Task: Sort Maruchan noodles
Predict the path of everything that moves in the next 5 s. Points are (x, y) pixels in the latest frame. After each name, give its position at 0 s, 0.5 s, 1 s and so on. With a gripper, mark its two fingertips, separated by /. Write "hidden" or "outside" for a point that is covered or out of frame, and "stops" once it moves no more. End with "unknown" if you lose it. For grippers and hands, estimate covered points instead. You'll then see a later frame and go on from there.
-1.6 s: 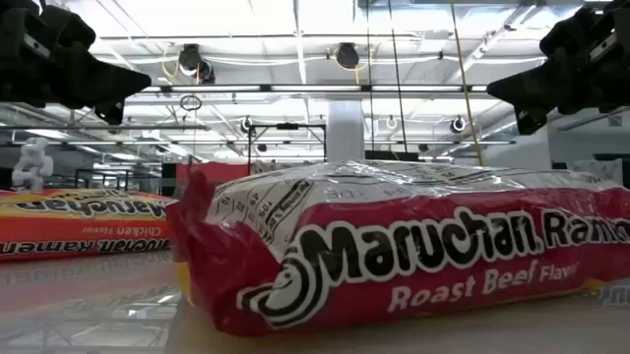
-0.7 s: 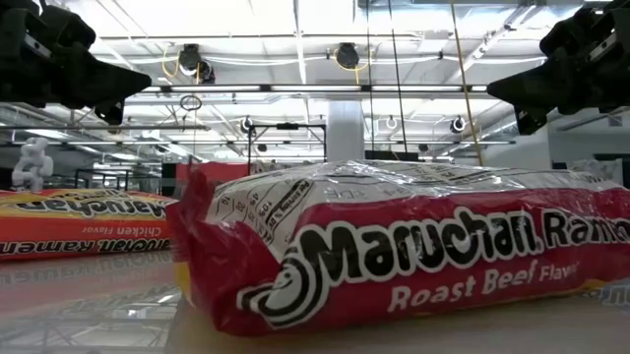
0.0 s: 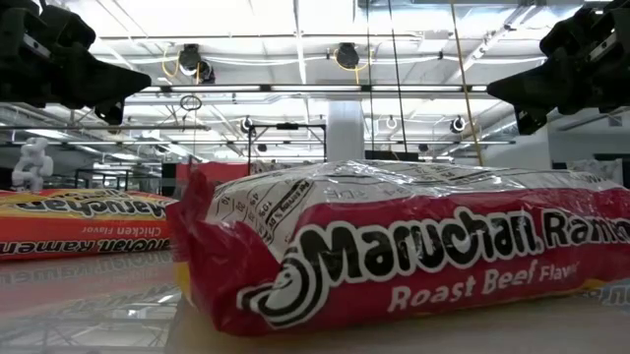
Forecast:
robot's right gripper: (494, 104)/(494, 104) (494, 104)/(494, 104) (494, 103)/(494, 103) (492, 95)/(492, 95) (491, 74)/(491, 74) outside outside (440, 14)/(440, 19) (553, 78)/(542, 86) outside outside

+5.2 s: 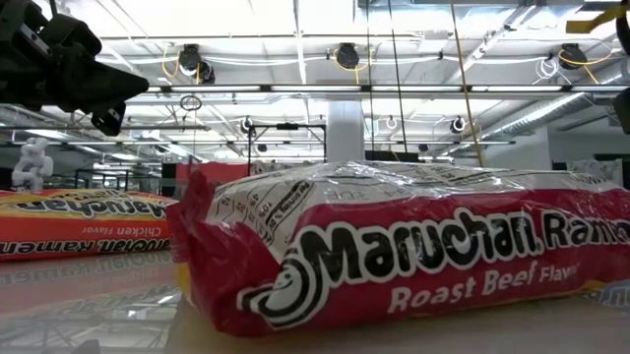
blue ramen packet: hidden hidden hidden (500, 139) (415, 67) (348, 10) (351, 11) (350, 15) (348, 17) (347, 19) (343, 6)
robot's left gripper: (147, 90)/(146, 88) (147, 90)/(146, 88) (148, 90)/(147, 89) (149, 90)/(148, 88) (150, 87)/(149, 86) (151, 70)/(150, 67) (162, 42)/(156, 32) (230, 18)/outside (292, 20)/outside (297, 32)/outside (289, 20)/outside
robot's right gripper: outside outside outside (532, 102)/(532, 102) (437, 15)/(437, 15) outside outside outside outside outside outside

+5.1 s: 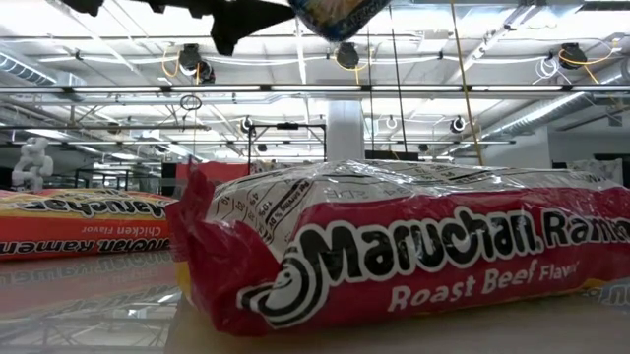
blue ramen packet: (342, 0) (338, 0) (339, 0) (340, 0) (320, 9) (255, 61) (214, 112) (191, 158) (191, 175) (189, 186) (187, 191)
robot's left gripper: (297, 15)/outside outside outside outside (289, 8)/outside (234, 56)/(240, 52) (196, 102)/(206, 100) (179, 142)/(192, 138) (183, 160)/(195, 156) (183, 153)/(204, 146) (184, 79)/(200, 67)

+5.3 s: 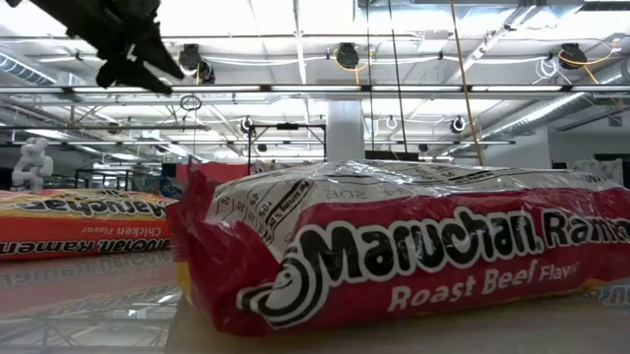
red and white ramen packet: hidden hidden hidden hidden hidden hidden hidden (379, 100) (394, 45) (409, 32) (432, 73)
robot's left gripper: (171, 95)/(182, 80) (183, 83)/(189, 67) (182, 83)/(188, 66) (183, 83)/(188, 68) (190, 73)/(196, 58) (193, 66)/(199, 52) (191, 72)/(197, 57) (185, 79)/(190, 61) (179, 72)/(179, 47) (182, 70)/(176, 40) (153, 53)/(137, 7)
robot's right gripper: outside (437, 98)/(430, 111) (485, 176)/(477, 182) (487, 217)/(480, 218) (488, 234)/(483, 236) (479, 229)/(478, 229) (438, 164)/(438, 164) (427, 73)/(427, 73) (432, 16)/(432, 16) (447, 1)/(447, 1) (448, 34)/(448, 34)

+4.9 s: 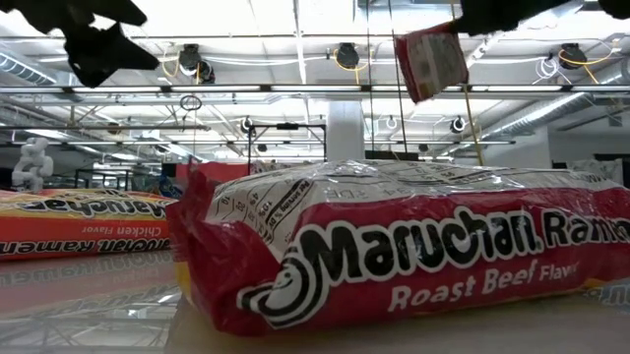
red and white ramen packet: (432, 63) (433, 112) (438, 158) (442, 176) (448, 184) hidden hidden hidden hidden hidden hidden
robot's left gripper: (159, 63)/(145, 21) (136, 43)/outside (139, 45)/outside (140, 45)/outside (142, 39)/outside outside (205, 21)/outside (237, 22)/outside (239, 24)/(239, 2) (238, 28)/(235, 4) (235, 40)/(233, 18)
robot's right gripper: (452, 26)/(452, 26) (442, 79)/(442, 79) (447, 133)/(447, 133) (450, 142)/(450, 142) (450, 160)/(451, 160) (458, 179)/(464, 181) (449, 135)/(454, 140) (445, 163)/(446, 163) (458, 171)/(458, 171) (443, 126)/(443, 126) (443, 79)/(443, 79)

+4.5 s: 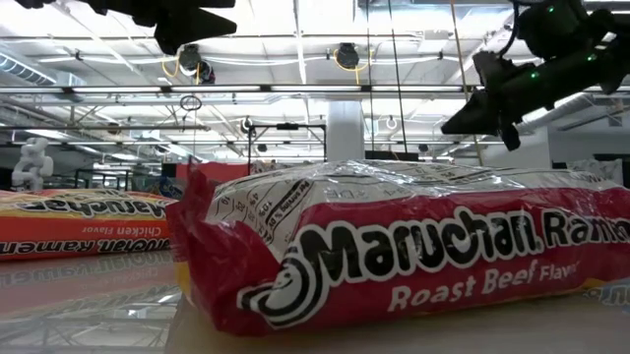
robot's left gripper: (238, 28)/(235, 4) (235, 40)/(233, 18) (234, 67)/(235, 50) (230, 68)/(231, 47) (230, 68)/(232, 45) (225, 77)/(227, 55) (221, 85)/(223, 66) (220, 86)/(222, 66) (216, 94)/(218, 75) stops
robot's right gripper: (443, 126)/(443, 126) (443, 79)/(443, 79) (468, 49)/(468, 49) (473, 86)/(471, 94) (427, 122)/(424, 132) (382, 163)/(378, 178) (358, 214)/(358, 221) (347, 198)/(347, 201) (367, 215)/(363, 215) (361, 226)/(360, 225) (351, 195)/(351, 195)

